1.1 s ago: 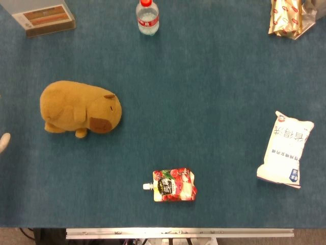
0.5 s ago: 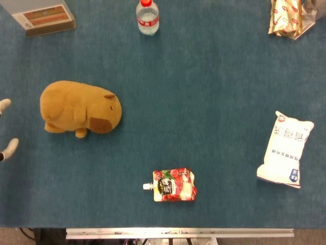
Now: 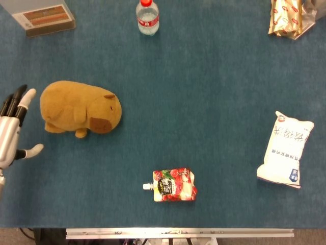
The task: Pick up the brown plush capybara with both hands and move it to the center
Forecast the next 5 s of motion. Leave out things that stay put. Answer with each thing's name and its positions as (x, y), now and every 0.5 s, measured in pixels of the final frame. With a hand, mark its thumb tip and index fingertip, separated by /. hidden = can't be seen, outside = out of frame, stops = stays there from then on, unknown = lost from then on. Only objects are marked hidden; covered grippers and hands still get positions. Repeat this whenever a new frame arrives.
brown plush capybara: (80, 108) (80, 108) (80, 108) (82, 109) (85, 110) (99, 109) (128, 112) (159, 117) (175, 129) (181, 136) (182, 138)
left robot hand: (42, 146)/(34, 90) (60, 135)/(60, 81) (63, 132)/(64, 80) (67, 132)/(69, 85) (69, 131)/(68, 89) (82, 129)/(80, 87) (112, 132)/(109, 90) (145, 139)/(141, 95) (160, 149)/(159, 103) (165, 155)/(168, 108) (166, 156)/(170, 110)
right robot hand: outside outside outside outside outside outside (283, 122)/(296, 67) (226, 139)/(222, 88) (203, 149)/(191, 97) (203, 156)/(183, 105) (203, 158)/(182, 116)

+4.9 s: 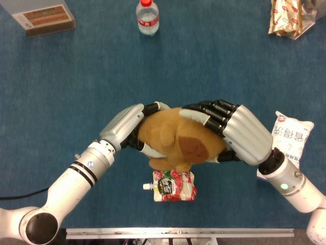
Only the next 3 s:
brown plush capybara: (182, 137) (183, 139) (185, 139) (185, 138) (186, 133) (188, 129) (187, 129)
left robot hand: (166, 156)/(170, 109) (166, 156)/(172, 111) (169, 159)/(173, 111) (168, 161)/(174, 110) (162, 155)/(170, 104) (155, 149)/(159, 99) (145, 144)/(148, 95)
right robot hand: (203, 158)/(180, 112) (205, 157)/(190, 129) (207, 154)/(192, 125) (208, 153)/(193, 123) (211, 152)/(197, 122) stops

